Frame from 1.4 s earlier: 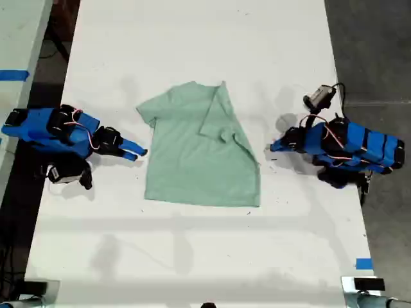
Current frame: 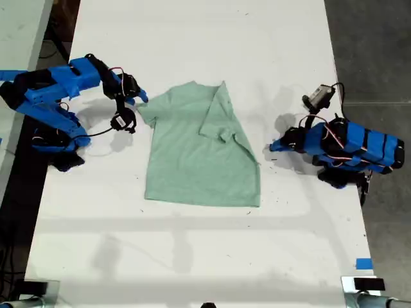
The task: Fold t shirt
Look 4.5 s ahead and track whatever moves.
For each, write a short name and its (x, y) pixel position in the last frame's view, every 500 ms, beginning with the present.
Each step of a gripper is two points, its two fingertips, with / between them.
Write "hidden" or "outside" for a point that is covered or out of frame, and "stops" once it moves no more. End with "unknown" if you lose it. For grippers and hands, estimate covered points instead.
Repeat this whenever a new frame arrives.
robot's left gripper: (144, 99)/(138, 100) (151, 108)/(144, 108) (160, 111)/(159, 111) (200, 130)/(199, 130) (182, 103)/(181, 103) (198, 115)/(198, 116) (198, 127)/(193, 127) (166, 89)/(160, 90) (145, 109)/(144, 109) (145, 137)/(142, 139)

